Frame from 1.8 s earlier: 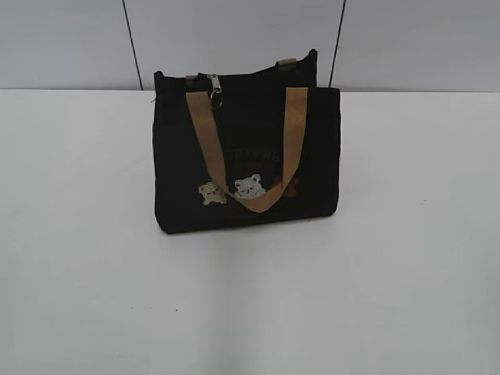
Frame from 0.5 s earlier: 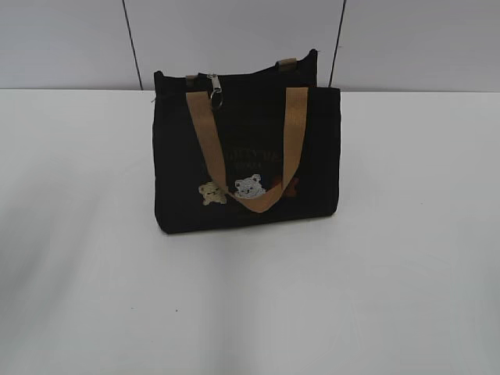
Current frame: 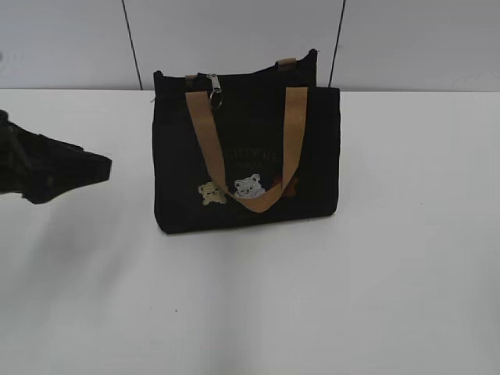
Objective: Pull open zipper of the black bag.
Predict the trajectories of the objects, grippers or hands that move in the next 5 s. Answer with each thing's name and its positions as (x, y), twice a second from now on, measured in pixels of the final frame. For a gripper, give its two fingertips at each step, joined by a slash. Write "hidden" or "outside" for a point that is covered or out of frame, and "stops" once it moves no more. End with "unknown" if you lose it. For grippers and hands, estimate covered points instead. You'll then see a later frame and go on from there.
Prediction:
robot's left gripper: (76, 147)/(102, 157) (134, 171)/(154, 194) (170, 153)/(185, 172) (175, 161)/(176, 162) stops
robot's right gripper: outside outside outside outside outside outside (411, 178)/(431, 150) (279, 127)/(294, 100) (215, 113)/(232, 94) (204, 123)/(221, 109) (195, 112)/(214, 100)

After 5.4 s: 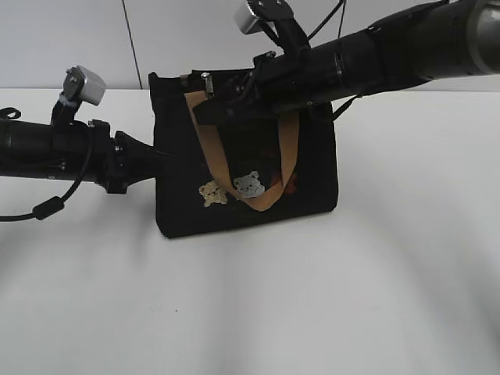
silver zipper pull with ring: (209, 88) (209, 89) (209, 89) (212, 95) (218, 96) (231, 89) (251, 78) (303, 68) (305, 73) (306, 79) (307, 81)
robot's left gripper: (176, 162)/(177, 163) (176, 161)/(177, 163) (176, 161)/(177, 163) (176, 162)/(177, 163) (176, 162)/(177, 164) (177, 162)/(178, 164) (176, 162)/(177, 163) (176, 162)/(177, 163) (174, 162)/(176, 164) (139, 139)/(163, 150) (63, 162)/(94, 178)
robot's right gripper: (194, 117)/(213, 105) (202, 110)/(210, 105) (206, 110)/(210, 108) (214, 116)/(215, 116) (223, 113)/(223, 113) (241, 101)/(241, 101) (270, 85)/(270, 85) (322, 71)/(322, 71) (343, 68)/(344, 67) (334, 70)/(357, 55) (366, 76)/(393, 62)

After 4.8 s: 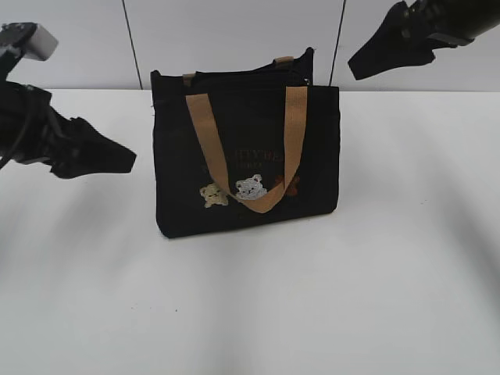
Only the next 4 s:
robot's left gripper: (111, 140)/(137, 153) outside/(24, 188) outside outside stops
robot's right gripper: (350, 70)/(374, 56) (386, 95)/(416, 79) (462, 196)/(498, 166) outside outside stops

